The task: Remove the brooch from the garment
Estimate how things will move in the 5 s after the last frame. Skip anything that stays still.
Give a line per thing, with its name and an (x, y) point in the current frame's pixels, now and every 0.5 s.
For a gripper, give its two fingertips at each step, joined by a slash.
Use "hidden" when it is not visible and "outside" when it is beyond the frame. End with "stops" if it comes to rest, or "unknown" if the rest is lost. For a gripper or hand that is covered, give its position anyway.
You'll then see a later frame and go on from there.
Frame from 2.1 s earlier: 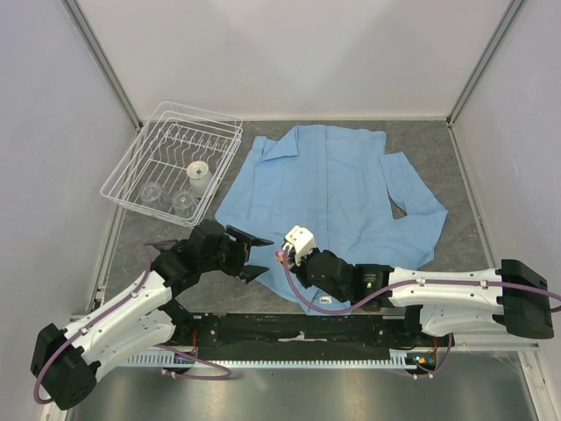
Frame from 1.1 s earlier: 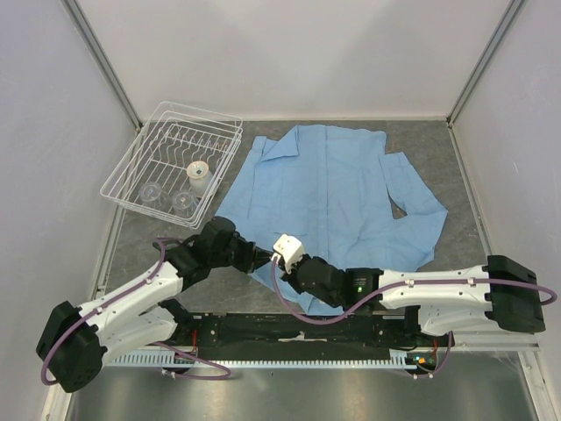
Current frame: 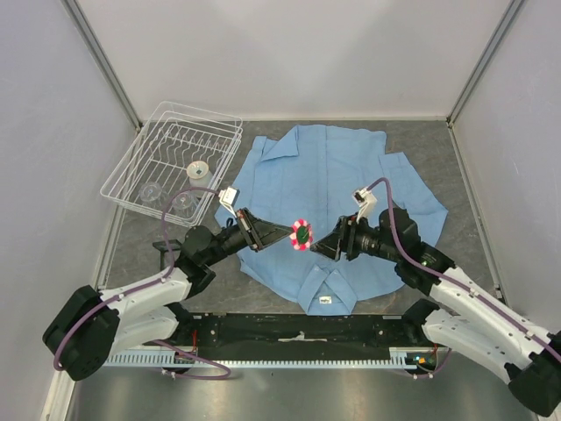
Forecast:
robot's left gripper: (292, 228)/(292, 228) (288, 230)/(288, 230) (286, 235)/(286, 235) (287, 236)/(287, 236) (287, 236)/(287, 236) (286, 234)/(286, 234) (278, 230)/(280, 232) (288, 238)/(294, 239) (292, 240)/(292, 240) stops
robot's right gripper: (311, 247)/(323, 243) (314, 247)/(317, 243) (313, 239)/(312, 238) (313, 238)/(313, 238) (307, 243)/(308, 244) (301, 243)/(301, 243) (303, 242)/(303, 242) (302, 245)/(302, 245) (302, 244)/(302, 244) (301, 241)/(301, 241) (300, 240)/(300, 240)

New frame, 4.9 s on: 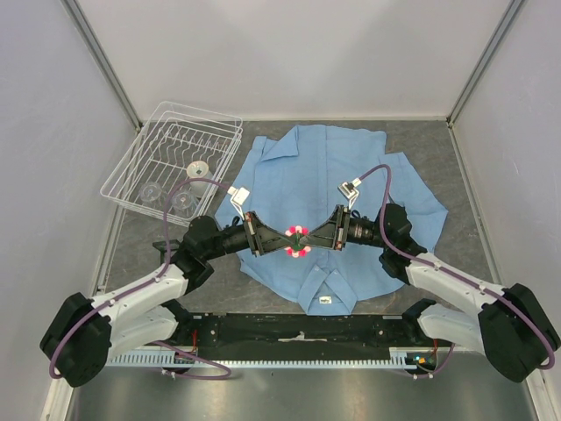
robot's left gripper: (294, 240)/(294, 240) (295, 238)/(295, 238) (292, 243)/(296, 243) (294, 240)/(302, 241) (297, 237)/(301, 238) (297, 236)/(301, 237) (297, 238)/(300, 238) (299, 238)/(301, 239) (302, 239)/(303, 240) (303, 242)/(303, 243) (305, 247)/(305, 247)

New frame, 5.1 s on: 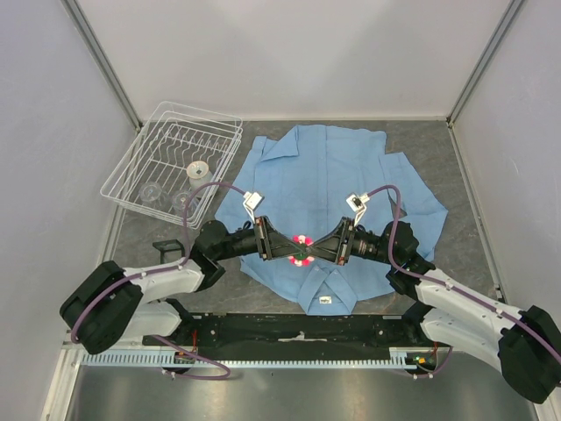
pink flower brooch: (302, 250) (302, 254) (301, 257) (300, 261) (299, 263) (295, 260) (295, 255) (291, 254) (270, 252) (254, 260) (249, 259)
robot's left gripper: (305, 249)/(305, 249) (306, 252)/(306, 252) (305, 254)/(305, 255) (305, 258)/(306, 259) (305, 262)/(306, 262) (307, 259)/(308, 261) (283, 251)/(285, 254) (273, 249)/(276, 248) (215, 243)/(223, 232) (229, 254)/(233, 242) (237, 261)/(240, 250)
robot's right gripper: (303, 251)/(303, 251) (304, 255)/(304, 254) (303, 256)/(303, 256) (303, 260)/(303, 260) (303, 264)/(303, 263) (299, 259)/(299, 258) (299, 256)/(300, 255) (297, 251)/(297, 250) (274, 253)/(275, 251) (259, 259)/(260, 257) (253, 257)/(254, 255)

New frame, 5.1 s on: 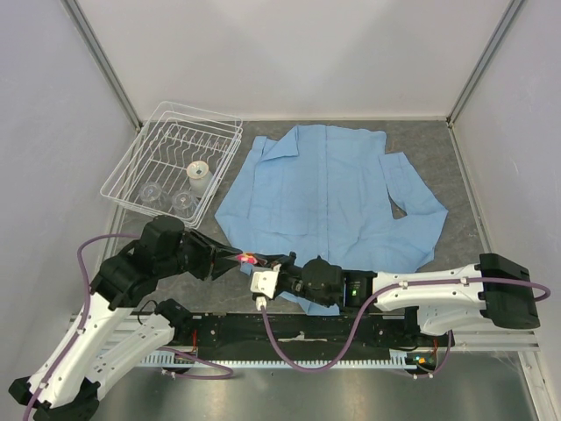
pink flower brooch: (248, 259) (248, 259) (240, 250) (220, 249) (208, 255) hidden (170, 260) (172, 258) stops
robot's left gripper: (238, 260)/(240, 251) (240, 258)/(241, 254) (235, 252)/(235, 252) (215, 249)/(215, 249) (192, 259)/(192, 259) (175, 266)/(175, 266) (173, 264)/(173, 264) (170, 263)/(170, 263) (169, 260)/(169, 260) stops
robot's right gripper: (253, 258)/(253, 256) (251, 259)/(252, 257) (250, 261)/(258, 241) (285, 253)/(307, 230) (285, 260)/(305, 237) (286, 265)/(305, 241) (288, 268)/(306, 244) stops

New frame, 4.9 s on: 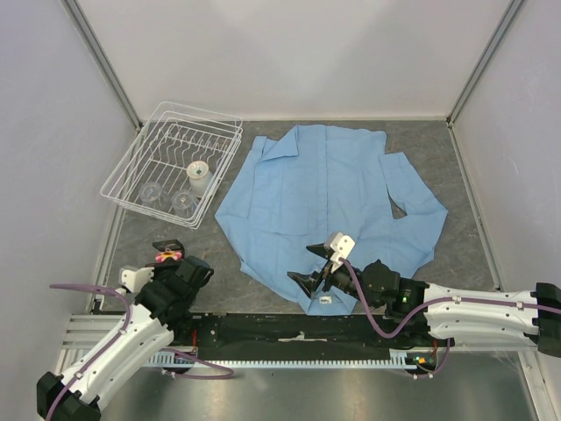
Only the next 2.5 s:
robot's left gripper: (166, 260)/(166, 260) (168, 258)/(168, 258) (168, 260)/(168, 260) (166, 271)/(170, 253) (163, 279)/(168, 255) (168, 210)/(177, 190)
robot's right gripper: (288, 272)/(305, 248) (288, 272)/(305, 247) (289, 272)/(306, 247) (289, 272)/(306, 247) (290, 270)/(307, 246) (312, 239)/(342, 226)

